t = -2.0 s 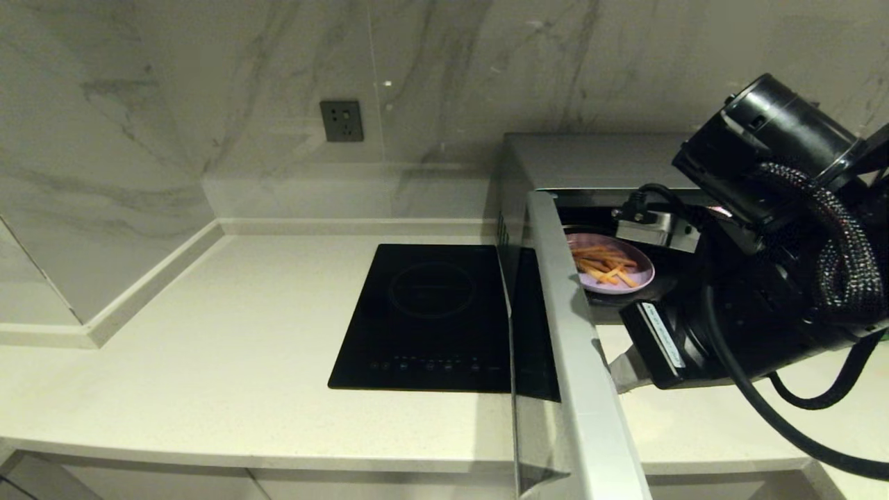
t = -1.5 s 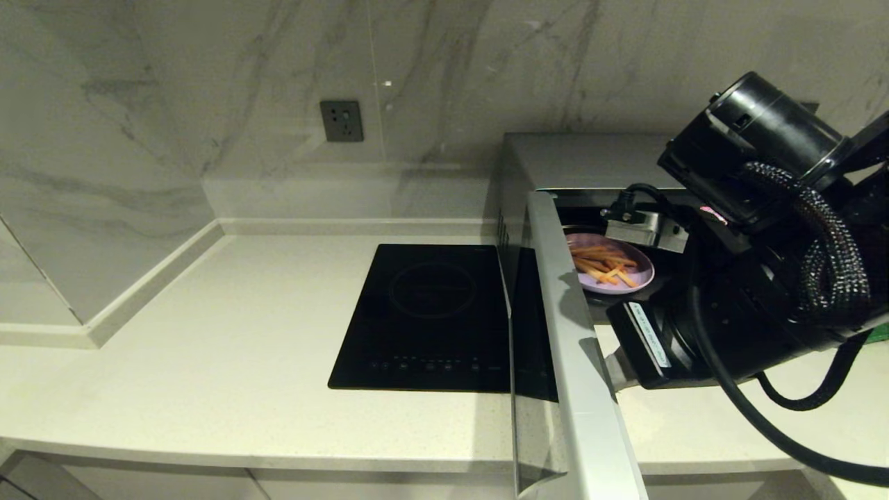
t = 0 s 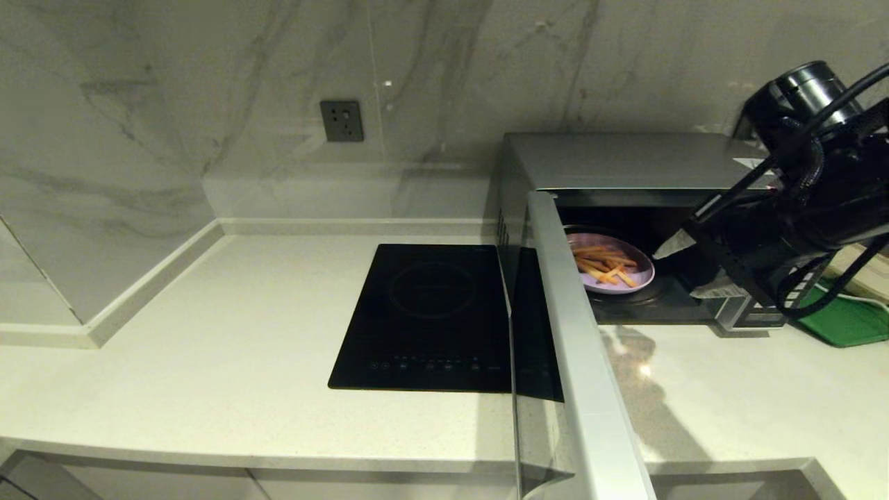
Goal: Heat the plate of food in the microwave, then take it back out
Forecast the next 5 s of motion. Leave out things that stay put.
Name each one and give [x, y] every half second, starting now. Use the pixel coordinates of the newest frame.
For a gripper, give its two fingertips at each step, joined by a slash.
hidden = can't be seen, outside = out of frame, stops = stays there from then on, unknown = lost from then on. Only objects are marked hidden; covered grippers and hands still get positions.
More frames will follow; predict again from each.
robot's right gripper: [656, 258]/[687, 292] [631, 261]/[668, 303] [624, 277]/[663, 319] [625, 287]/[664, 329] [619, 287]/[656, 327] [617, 289]/[654, 330] [617, 288]/[652, 329] [619, 291]/[654, 333] [623, 295]/[660, 337] stops

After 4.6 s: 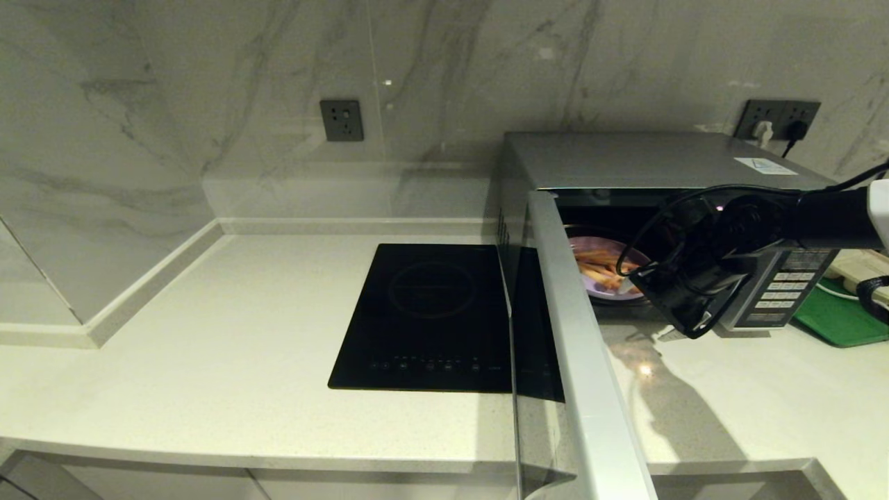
purple plate of fries: [607, 268] [607, 268] [607, 268] [608, 270] [608, 276] [609, 275] [611, 268] [637, 278] [678, 300] [780, 359] [836, 403]
robot's right gripper: [623, 297]/[660, 340] [622, 299]/[659, 341] [622, 294]/[659, 336] [627, 301]/[653, 331] [639, 314]/[640, 316] [639, 306]/[640, 307] [643, 292]/[644, 294] [666, 300]/[667, 301] [726, 333]/[727, 334] [866, 400]/[868, 402] outside

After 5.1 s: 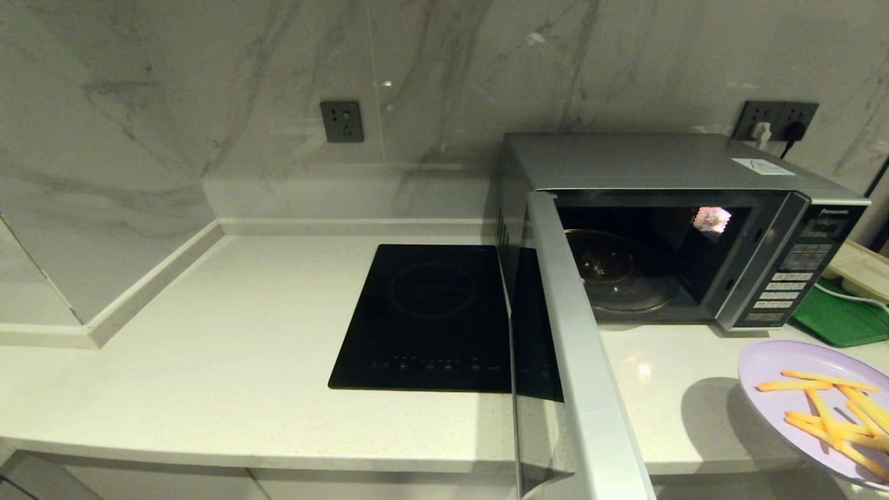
purple plate of fries: [846, 412] [862, 407] [858, 403] [854, 398] stops
robot's right gripper: outside outside outside outside outside [886, 445]/outside [886, 410]/outside [884, 376]/outside [874, 432]/[876, 434] [880, 386]/[882, 388] [736, 286]/[738, 287]

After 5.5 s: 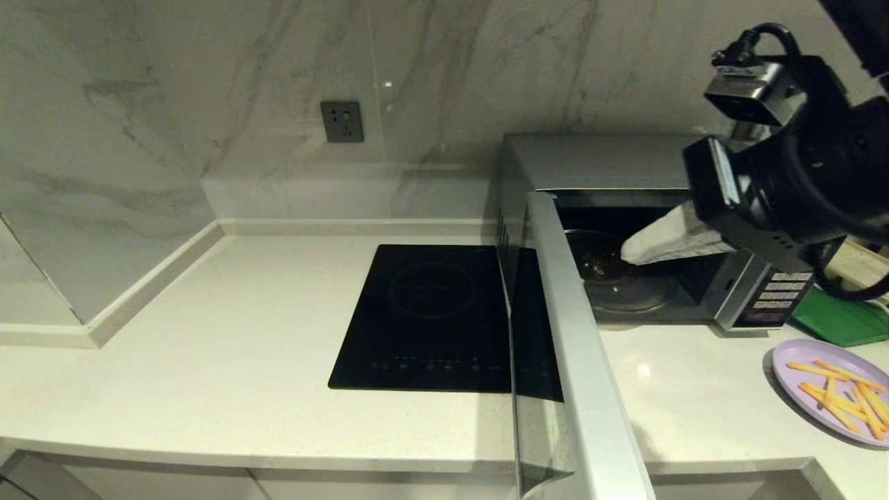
microwave door: [561, 372] [561, 372] [581, 375] [657, 364] [678, 340] [680, 318] [676, 295] [671, 281] [665, 274] [663, 267] [662, 266]
robot's right gripper: [623, 250]/[625, 251] [532, 286]/[534, 286] [537, 291]/[539, 291] [602, 284]/[604, 284] [681, 282]/[683, 283] [799, 284]/[801, 285] [828, 280]/[830, 282] [815, 269]/[817, 270] [795, 254]/[797, 256] [789, 238]/[791, 239] [779, 235]/[780, 236]

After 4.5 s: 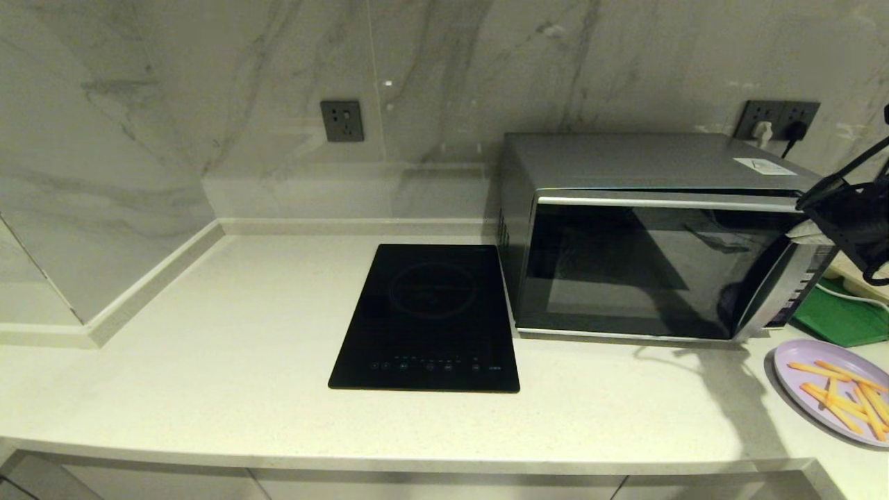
robot's right gripper: [788, 237]/[789, 239] [779, 235]/[780, 236] [771, 231]/[773, 232] [767, 225]/[768, 226] [767, 226]/[768, 227] [789, 256]/[791, 257] [854, 347]/[855, 347] outside outside outside outside

